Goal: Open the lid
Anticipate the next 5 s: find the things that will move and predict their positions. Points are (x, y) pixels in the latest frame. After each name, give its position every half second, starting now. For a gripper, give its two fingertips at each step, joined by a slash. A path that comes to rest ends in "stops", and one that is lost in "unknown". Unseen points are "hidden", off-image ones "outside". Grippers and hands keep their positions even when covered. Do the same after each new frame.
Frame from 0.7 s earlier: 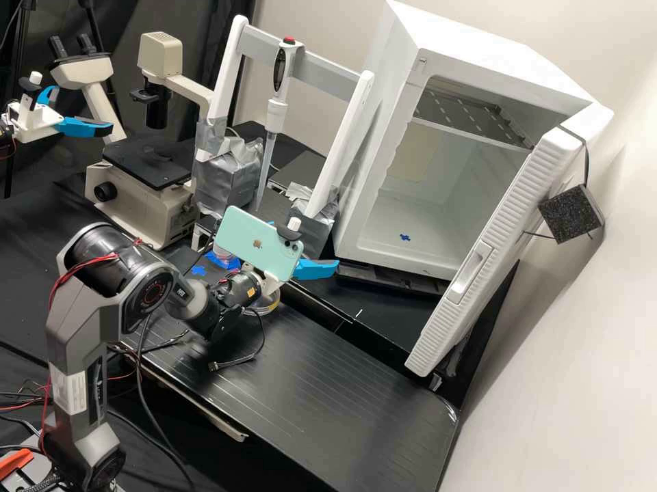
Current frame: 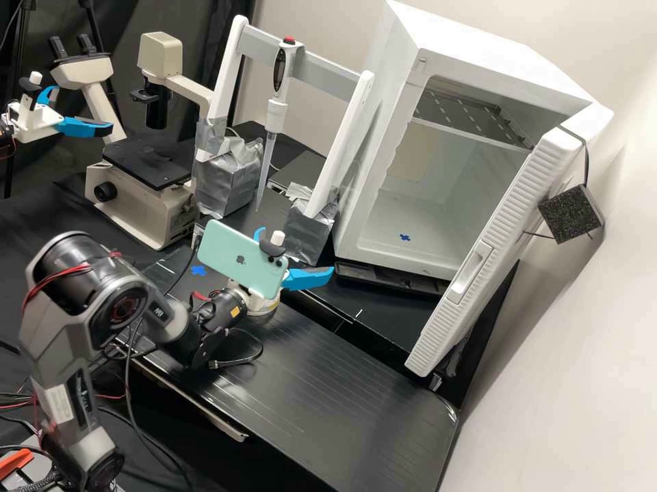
robot's right gripper: (331, 270)/(280, 238) (295, 277)/(237, 245) (287, 285)/(229, 256) (294, 294)/(236, 262) (301, 309)/(246, 275) (293, 297)/(236, 266) (291, 295)/(250, 271) (293, 300)/(238, 268) (292, 299)/(253, 275) stops

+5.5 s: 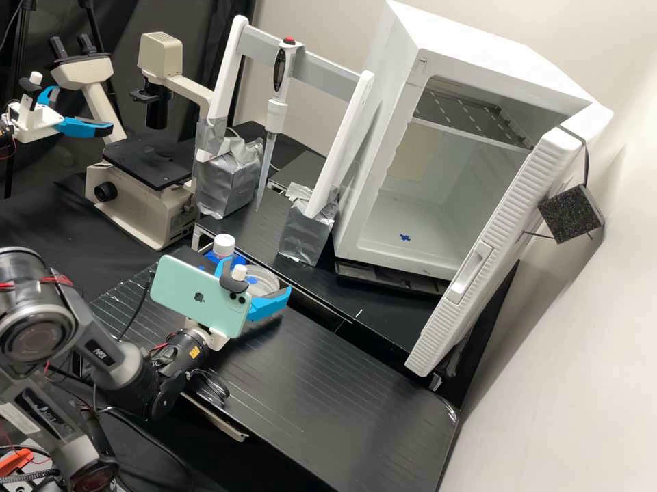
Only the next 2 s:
clear petri dish lid with blue mark: (254, 283) (283, 294) (308, 318) (315, 331) (312, 335)
robot's right gripper: (288, 293)/(246, 270) (309, 300)/(268, 270) (340, 344)/(306, 303) (344, 352)/(311, 314) (346, 361)/(302, 309)

